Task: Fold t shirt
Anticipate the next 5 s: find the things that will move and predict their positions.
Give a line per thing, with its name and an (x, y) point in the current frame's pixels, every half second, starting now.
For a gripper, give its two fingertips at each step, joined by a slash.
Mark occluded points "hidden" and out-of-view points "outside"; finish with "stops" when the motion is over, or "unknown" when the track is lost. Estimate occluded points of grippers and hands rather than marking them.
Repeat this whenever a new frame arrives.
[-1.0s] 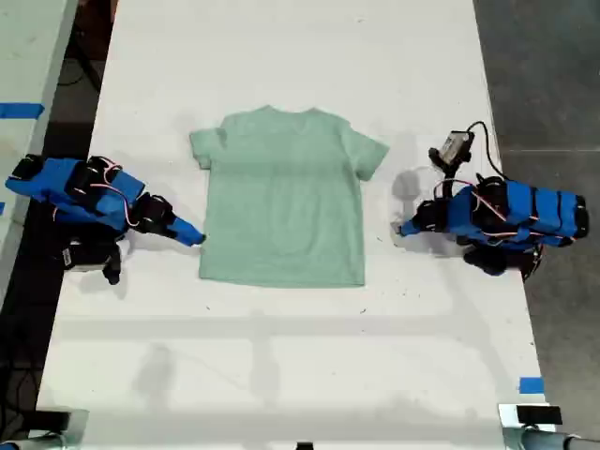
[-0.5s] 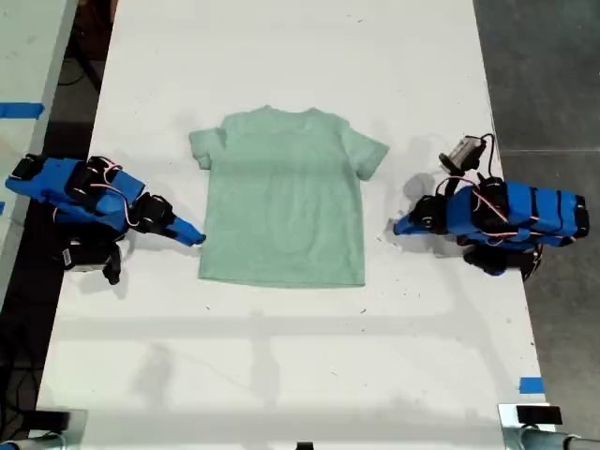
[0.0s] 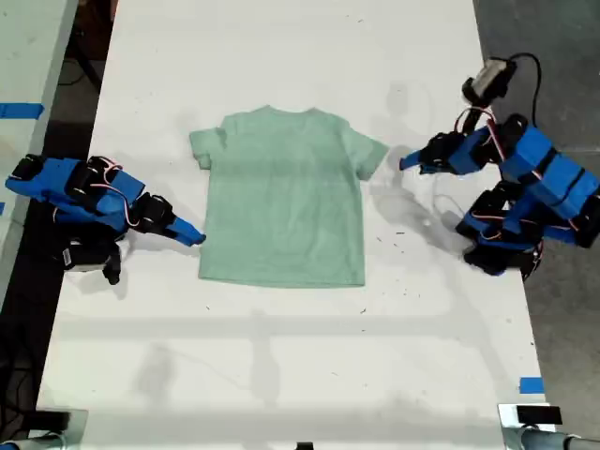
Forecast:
robot's right gripper: (415, 168)/(427, 174) (386, 144)/(405, 148) (385, 140)/(389, 141) (359, 135)/(361, 135) (306, 161)/(326, 160) (364, 149)/(366, 149) (398, 229)/(399, 229) stops

